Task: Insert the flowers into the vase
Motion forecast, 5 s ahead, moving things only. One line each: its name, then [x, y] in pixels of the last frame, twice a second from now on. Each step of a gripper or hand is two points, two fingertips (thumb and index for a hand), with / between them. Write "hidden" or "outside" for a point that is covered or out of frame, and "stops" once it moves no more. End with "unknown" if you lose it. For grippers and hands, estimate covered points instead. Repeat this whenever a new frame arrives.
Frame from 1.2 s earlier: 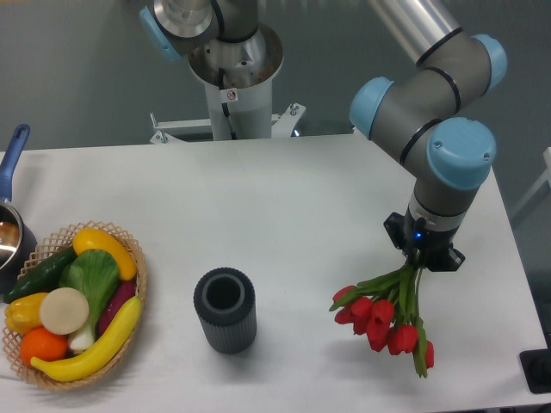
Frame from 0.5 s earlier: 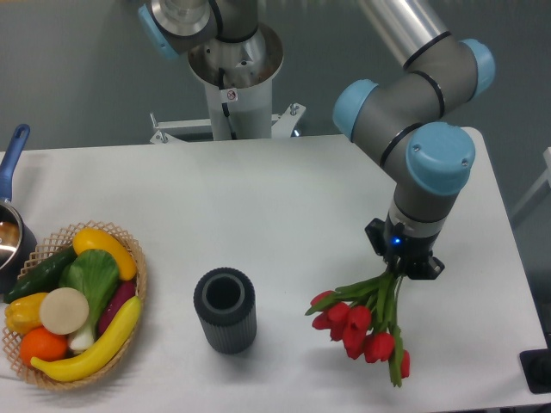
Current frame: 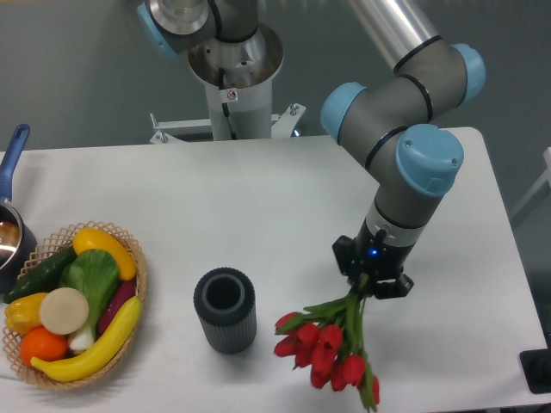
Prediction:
red tulip bouquet: [332, 341] [285, 365] [270, 364] [269, 342] [255, 315] [232, 302] [214, 300] [209, 297] [208, 292] [214, 287] [218, 285]
gripper: [356, 298]/[349, 293] [302, 330]/[295, 324] [279, 343]/[271, 337] [285, 330]/[277, 323] [261, 306]/[253, 299] [236, 299]/[229, 291] [218, 302]/[211, 293] [214, 301]/[207, 293] [221, 298]/[214, 288] [231, 296]/[223, 286] [230, 295]/[220, 282]

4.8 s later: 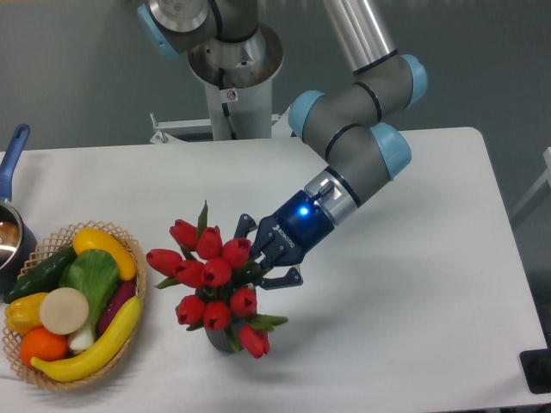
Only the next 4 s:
red tulip bouquet: [215, 283] [223, 288] [232, 293] [228, 287] [219, 281] [219, 281] [219, 281] [218, 275] [218, 268]
dark gray ribbed vase: [226, 311] [226, 311] [227, 311] [228, 309] [229, 308] [229, 308] [229, 308] [227, 303] [226, 298]
human hand: outside outside outside outside outside outside outside [251, 355]/[198, 317] [248, 328]/[198, 301]
gripper: [230, 294]/[221, 283] [232, 295]/[220, 280] [248, 299]/[225, 272] [278, 294]/[242, 256] [303, 283]/[262, 245] [353, 269]/[307, 236] [393, 259]/[343, 231] [413, 252]/[364, 231] [412, 257]/[367, 235]

